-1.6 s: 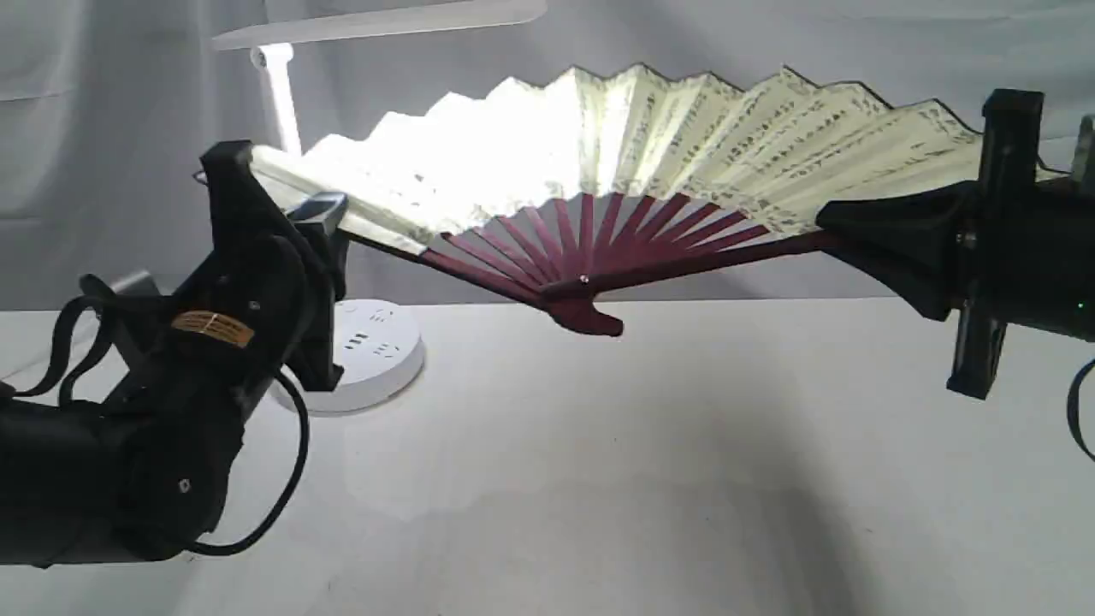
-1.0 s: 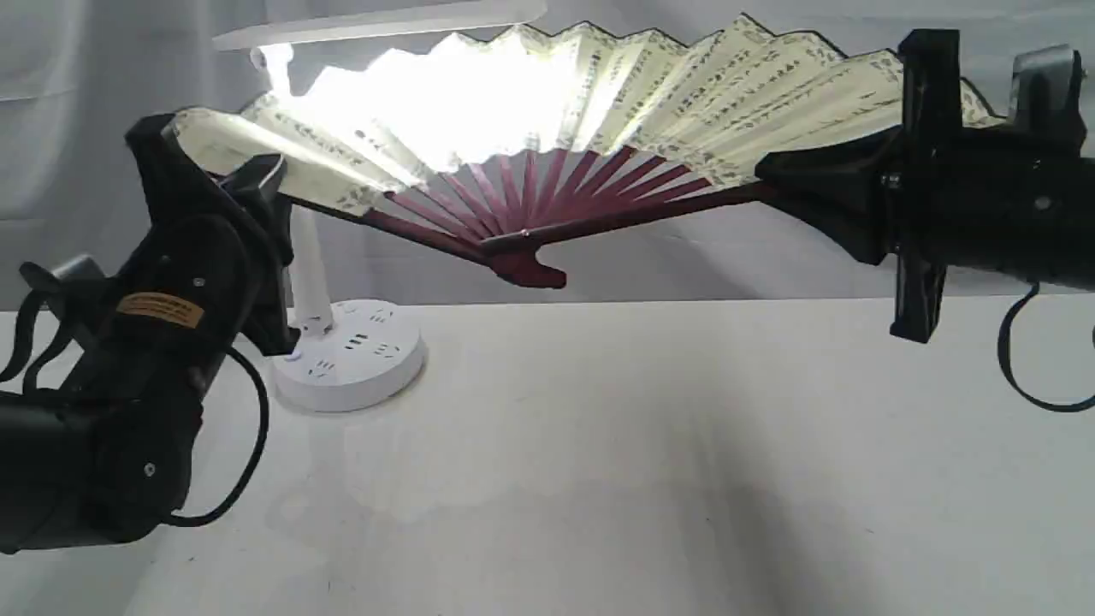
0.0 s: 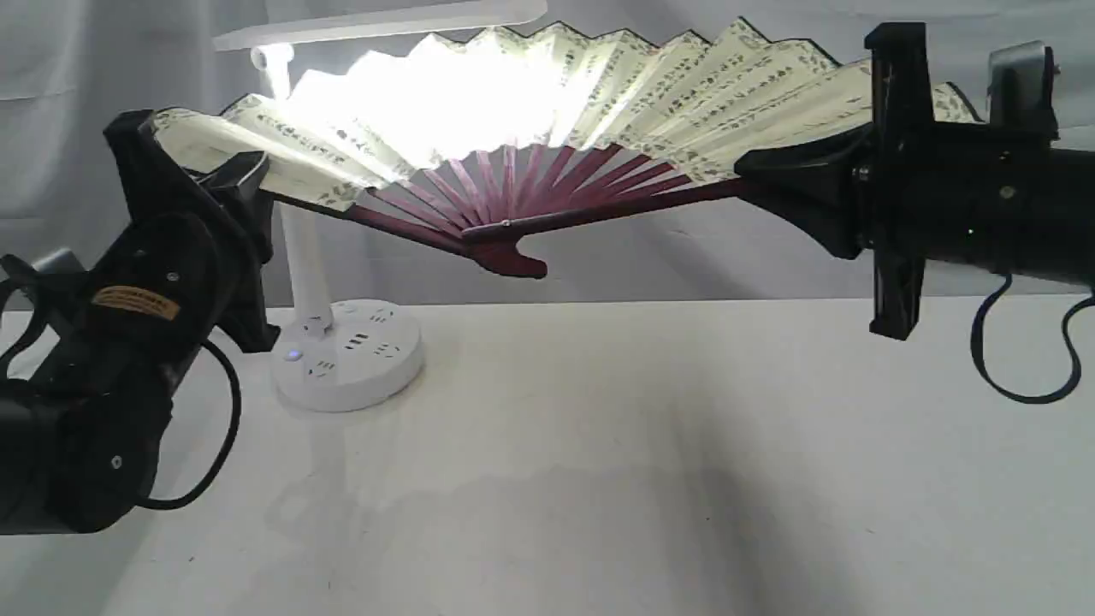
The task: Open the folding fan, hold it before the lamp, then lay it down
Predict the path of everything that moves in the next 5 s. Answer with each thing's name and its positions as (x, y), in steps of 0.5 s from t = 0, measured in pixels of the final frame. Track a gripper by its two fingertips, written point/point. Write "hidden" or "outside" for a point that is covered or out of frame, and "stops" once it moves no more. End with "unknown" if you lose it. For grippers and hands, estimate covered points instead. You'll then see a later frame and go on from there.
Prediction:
paper folding fan with dark red ribs: (536, 137) (536, 138) (537, 138) (537, 139) (537, 139) (537, 139) (546, 184) (603, 251) (658, 308) (688, 362) (698, 409)
robot's left gripper: (243, 164)/(241, 161) (241, 164)/(240, 160) (248, 159)/(246, 156) (249, 158)/(247, 154) (249, 158)/(247, 154) (249, 158)/(247, 154) (251, 201)/(249, 197) (326, 253)/(324, 249) (383, 326)/(382, 322) (415, 385)/(414, 382) (435, 418)/(434, 414)
robot's right gripper: (753, 174)/(754, 185) (752, 175)/(753, 186) (753, 176)/(754, 187) (753, 176)/(754, 187) (753, 176)/(754, 187) (753, 176)/(754, 187) (752, 196)/(754, 208) (834, 284)/(835, 296) (913, 349)/(913, 360) (936, 397)/(936, 408) (933, 442)/(934, 453)

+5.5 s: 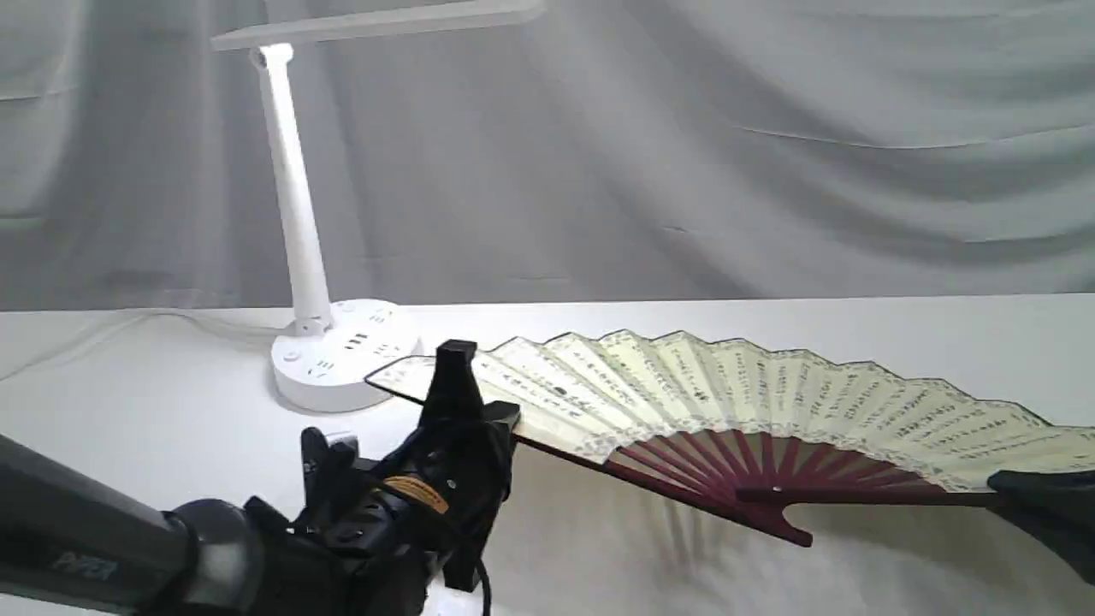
paper folding fan with dark red ribs: (768, 424) (793, 442) (797, 438) (809, 432) (835, 412) (822, 408) (800, 420) (792, 428) stops
robot's left gripper: (504, 415)/(504, 411) (517, 446)/(516, 419) (519, 458)/(517, 407) (521, 467)/(517, 381) (545, 468)/(540, 376) (561, 423)/(549, 338) (585, 425)/(575, 340) (596, 440)/(586, 354) (531, 440)/(545, 384) (324, 456)/(324, 456) (196, 489)/(196, 489)
robot's right gripper: (1000, 485)/(1001, 497) (1011, 514)/(1012, 524) (1016, 487)/(1018, 496) (1020, 473)/(1021, 482) (1044, 436)/(1045, 444) (1000, 455)/(1011, 482) (979, 438)/(1026, 519) (990, 481)/(1050, 566) (1000, 391)/(1073, 453) (924, 496)/(999, 515) (872, 515)/(922, 514)

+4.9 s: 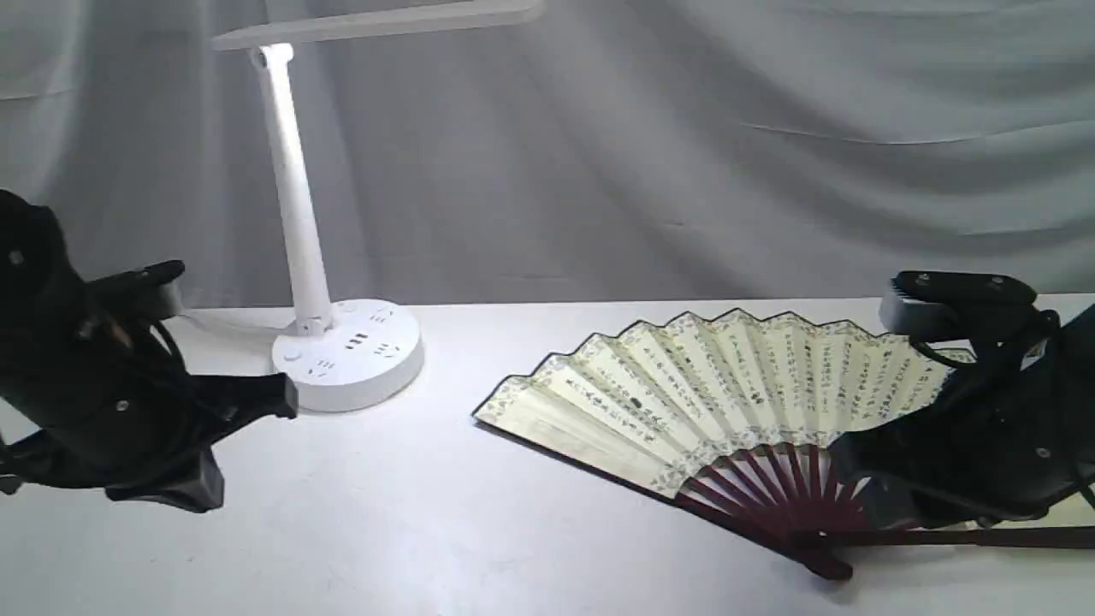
robot's left gripper: (226, 492)/(226, 492) (84, 501)/(85, 501) (66, 532)/(66, 532) (95, 529)/(95, 529) (58, 497)/(59, 497) outside outside outside outside outside outside
robot's right gripper: (870, 514)/(920, 514) (939, 554)/(966, 550) (991, 583)/(991, 583) (1090, 591)/(1090, 591) outside outside outside outside outside outside outside

